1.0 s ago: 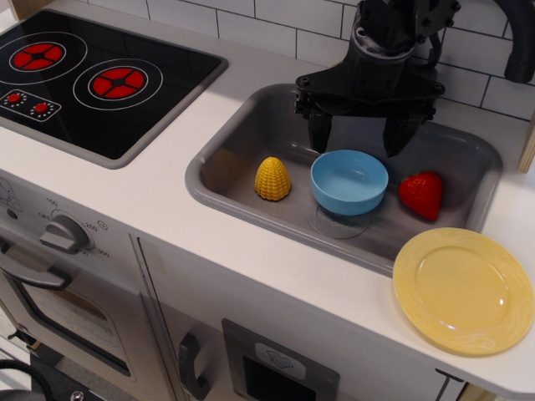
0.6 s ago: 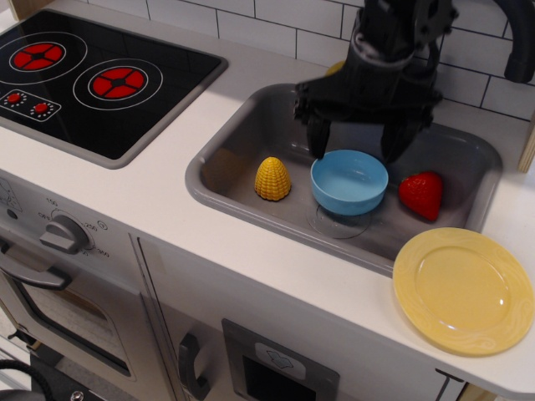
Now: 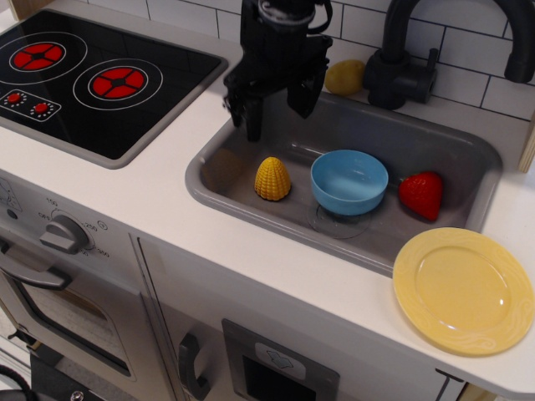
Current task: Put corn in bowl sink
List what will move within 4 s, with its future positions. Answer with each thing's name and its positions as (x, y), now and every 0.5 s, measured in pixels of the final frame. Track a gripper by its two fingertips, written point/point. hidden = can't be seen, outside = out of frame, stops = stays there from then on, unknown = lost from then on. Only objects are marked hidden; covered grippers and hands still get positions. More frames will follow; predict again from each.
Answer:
yellow toy corn: (273, 180) (273, 180) (273, 180) (271, 183) (273, 180) (297, 146) (348, 129) (349, 152) (349, 175)
black robot gripper: (253, 140)/(303, 117) (251, 179)/(287, 144) (254, 200)/(282, 165) (255, 201)/(277, 172) (257, 193)/(278, 166) (280, 162)/(299, 136) (329, 146)/(347, 120) (334, 156)/(358, 129) (339, 166)/(369, 138)

